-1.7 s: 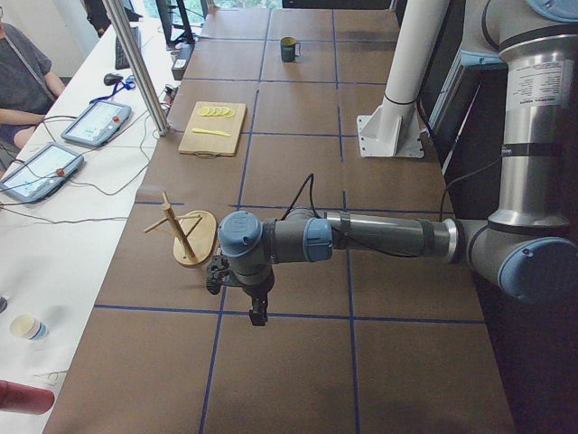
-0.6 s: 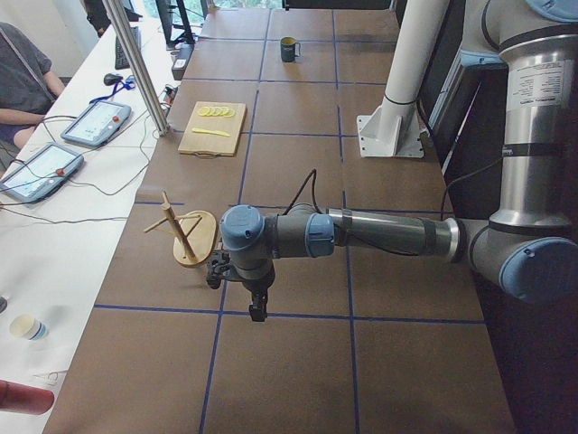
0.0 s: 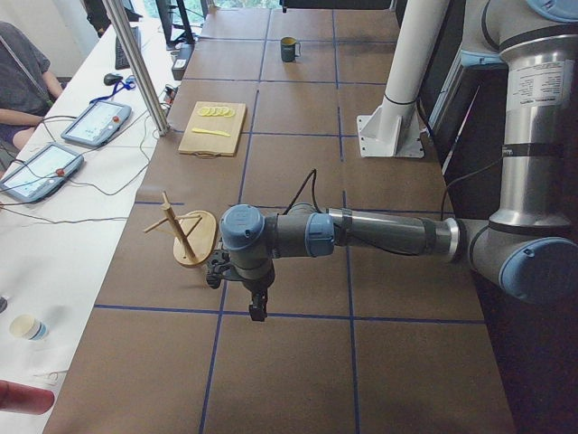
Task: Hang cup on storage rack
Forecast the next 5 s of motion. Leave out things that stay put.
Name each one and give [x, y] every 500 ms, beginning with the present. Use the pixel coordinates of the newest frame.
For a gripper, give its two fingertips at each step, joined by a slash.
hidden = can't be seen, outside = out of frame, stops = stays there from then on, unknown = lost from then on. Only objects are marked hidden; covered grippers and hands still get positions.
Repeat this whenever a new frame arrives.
dark teal mug with yellow inside: [289, 50] [289, 50] [289, 50] [289, 50] [289, 50] [289, 50] [289, 50] [288, 51] [282, 54] [277, 58] [278, 76]
robot's right gripper: [285, 7]/outside [284, 14]/[277, 7] [292, 23]/[283, 16] [293, 27]/[284, 19] [290, 30]/[282, 23] [288, 33]/[280, 26] [292, 40]/[283, 33] [290, 42]/[286, 38] [285, 39]/[285, 38] [280, 41]/[280, 41] [281, 69]/[281, 68]

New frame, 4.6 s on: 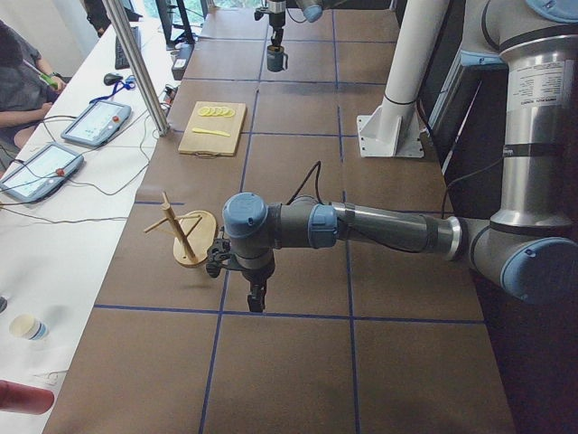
dark teal mug with yellow inside: [275, 59] [280, 83] [284, 108] [287, 128] stops
robot's left gripper: [261, 307]/[267, 275] [261, 307]/[266, 274] [260, 306]/[266, 274] [260, 305]/[266, 273] [260, 305]/[266, 273] [260, 305]/[266, 273] [257, 302]/[263, 270] [242, 293]/[253, 263] [236, 282]/[249, 252] [229, 236]/[251, 213] [239, 189]/[262, 175]
robot's right gripper: [279, 47]/[279, 47] [283, 77]/[284, 76] [289, 104]/[290, 104] [291, 116]/[293, 114] [280, 108]/[289, 99] [263, 69]/[269, 59] [252, 26]/[252, 17] [263, 3]/outside outside outside outside

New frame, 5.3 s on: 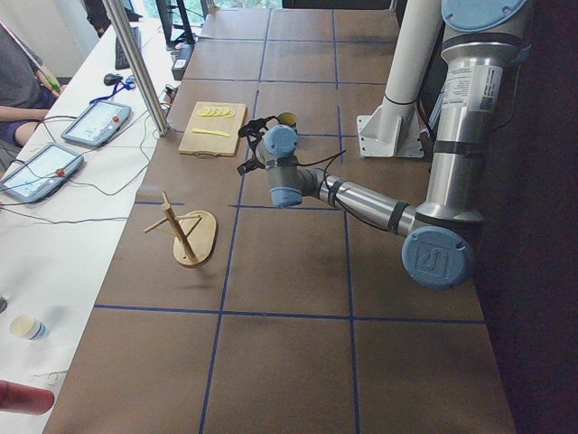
dark teal mug with yellow inside: [287, 128] [287, 128] [287, 128] [287, 128] [287, 128] [287, 127] [284, 124] [264, 118] [244, 112] [220, 113] [193, 118]
robot's left gripper: [248, 165]/[270, 154] [277, 148]/[295, 139] [290, 136]/[307, 129] [289, 136]/[306, 129] [287, 138]/[303, 131] [290, 137]/[298, 133] [290, 132]/[294, 131] [283, 123]/[286, 120] [262, 117]/[264, 112] [233, 112]/[232, 107] [201, 107]/[197, 102]

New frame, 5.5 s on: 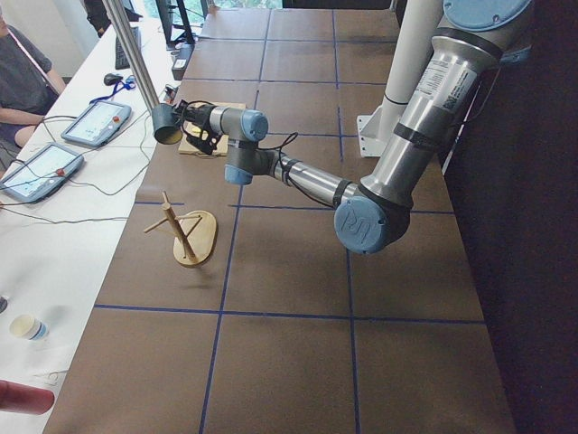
dark teal mug with yellow inside: [167, 124] [166, 144] [165, 165] [167, 177] [169, 186] [172, 193] [174, 200] [173, 201] stops
robot's left gripper: [177, 117]/[173, 114] [166, 141]/[161, 139] [174, 157]/[169, 156] [179, 167]/[174, 166] [181, 179]/[176, 178] [184, 189]/[179, 188] [185, 193]/[180, 192] [192, 191]/[175, 189] [212, 190]/[191, 186] [238, 184]/[221, 171] [239, 197]/[235, 170]

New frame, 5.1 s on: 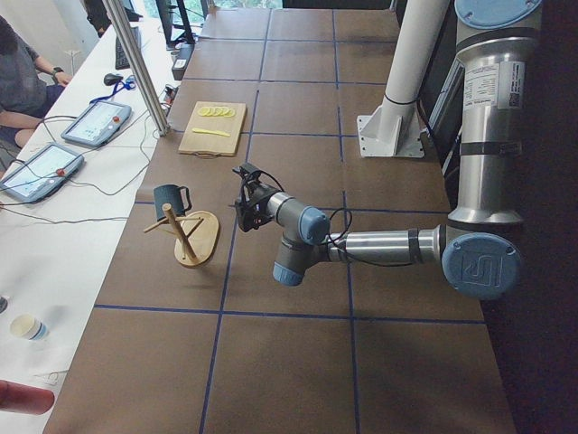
robot's left gripper: [239, 200]/[236, 172] [227, 220]/[237, 193] [201, 241]/[220, 221] [174, 258]/[200, 246] [161, 289]/[191, 280] [196, 334]/[221, 312] [255, 325]/[259, 291] [264, 325]/[266, 290] [264, 328]/[266, 293] [264, 328]/[266, 293] [269, 330]/[271, 295]

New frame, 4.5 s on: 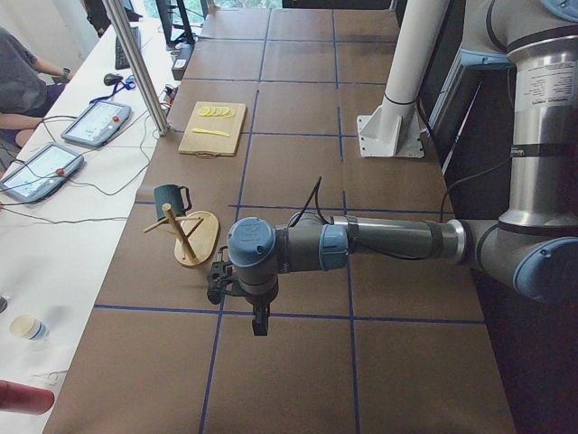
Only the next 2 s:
robot's left gripper: [264, 328]/[266, 293] [269, 330]/[271, 295] [273, 334]/[274, 298] [276, 336]/[277, 300] [278, 337]/[279, 301]

